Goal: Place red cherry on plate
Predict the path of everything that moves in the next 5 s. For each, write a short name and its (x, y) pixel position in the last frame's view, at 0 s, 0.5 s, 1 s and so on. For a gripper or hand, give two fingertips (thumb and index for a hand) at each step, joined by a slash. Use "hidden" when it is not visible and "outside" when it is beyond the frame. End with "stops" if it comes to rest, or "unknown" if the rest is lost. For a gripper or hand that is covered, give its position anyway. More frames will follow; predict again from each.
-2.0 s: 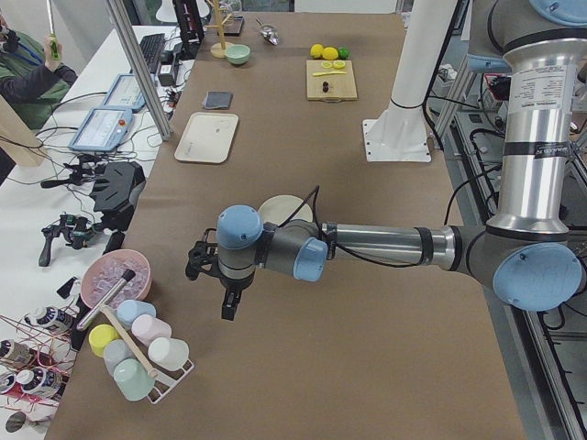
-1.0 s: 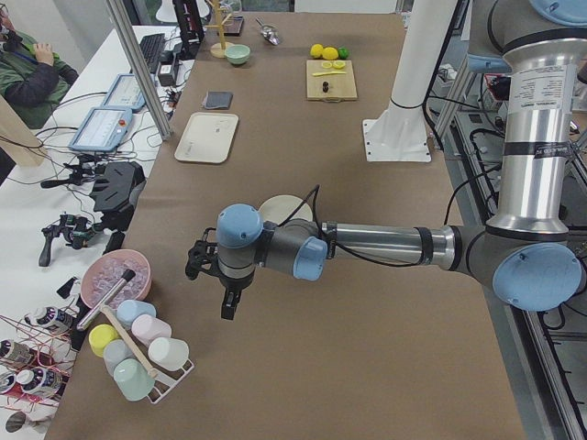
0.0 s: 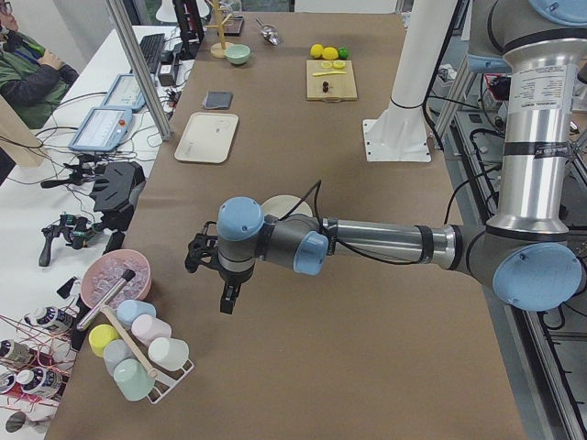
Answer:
left gripper: (225, 313)/(227, 310) (225, 313)/(227, 309) (225, 313)/(227, 309) (225, 312)/(226, 309) (224, 311)/(226, 308) (224, 303)/(226, 299) (232, 283)/(234, 279) (252, 254)/(253, 250) (263, 247)/(265, 243) (272, 248)/(274, 243) (280, 248)/(282, 244)
person's hand: (50, 52)/(54, 55) (50, 54)/(55, 56) (52, 57)/(57, 59) (54, 61)/(60, 62) (55, 63)/(61, 64) (56, 65)/(62, 66) (56, 63)/(62, 64) (55, 58)/(60, 59) stops

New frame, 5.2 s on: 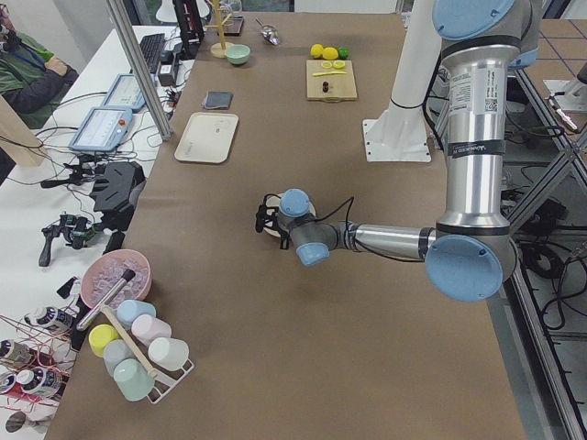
round cream plate: (287, 215) (279, 190) (272, 165) (273, 149) (285, 141) (297, 134) stops
left gripper: (283, 248)/(285, 244) (276, 220)/(277, 215) (268, 191)/(269, 186) (270, 172)/(271, 168) (283, 164)/(284, 160) (296, 156)/(297, 152) (278, 162)/(280, 159) (257, 171)/(259, 168) (254, 175)/(255, 172) stops
right gripper: outside outside outside outside outside outside outside (295, 35)/(298, 36) (304, 48)/(313, 51) (312, 61)/(322, 66) (320, 74)/(331, 81)
person's hand: (53, 59)/(59, 60) (54, 61)/(60, 61) (55, 63)/(61, 63) (57, 65)/(62, 65) (58, 67)/(64, 67) (60, 69)/(65, 69) outside outside outside outside outside

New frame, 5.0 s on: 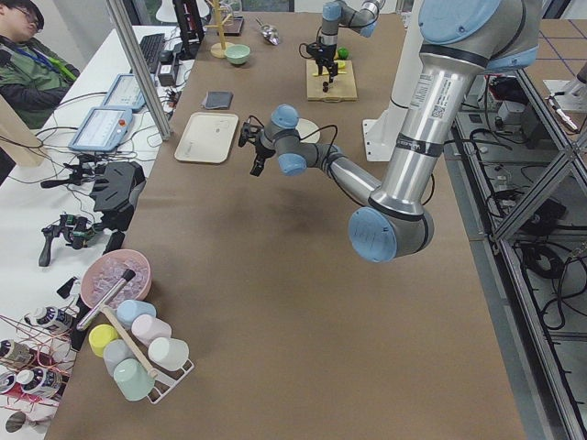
dark red cherry pair: (326, 86) (324, 85) (321, 83) (319, 82) (313, 89) (309, 103) (305, 119) (303, 131) stops
left gripper: (254, 176)/(256, 173) (254, 176)/(256, 174) (255, 177)/(256, 174) (255, 177)/(257, 174) (255, 178)/(257, 176) (254, 180)/(256, 177) (254, 181)/(256, 178) (252, 183)/(254, 181) (247, 191)/(248, 188) (225, 203)/(227, 200) (216, 253)/(220, 250)
right gripper: (320, 75)/(331, 82) (320, 77)/(329, 82) (319, 79)/(326, 82) (319, 81)/(324, 82) (313, 88)/(318, 88) (309, 102)/(313, 103) (306, 118)/(310, 119) (302, 127)/(306, 128) (296, 115)/(299, 115) (279, 79)/(283, 79) (282, 47)/(285, 47)

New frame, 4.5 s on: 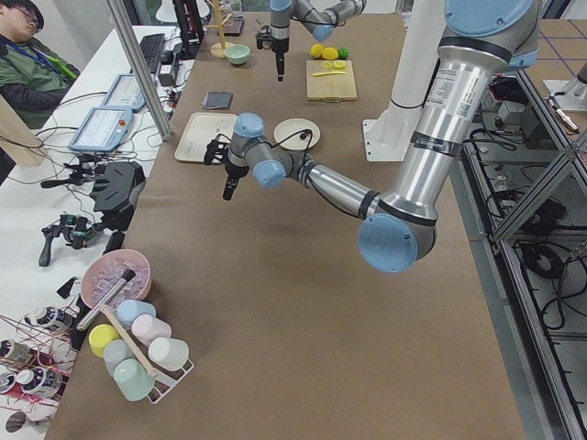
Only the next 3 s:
left gripper: (226, 200)/(227, 197) (216, 250)/(220, 247) (208, 299)/(214, 296) (215, 313)/(221, 308) (222, 326)/(228, 321) stops
right gripper: (279, 81)/(283, 81) (282, 49)/(285, 49) (284, 18)/(287, 18) outside outside outside outside

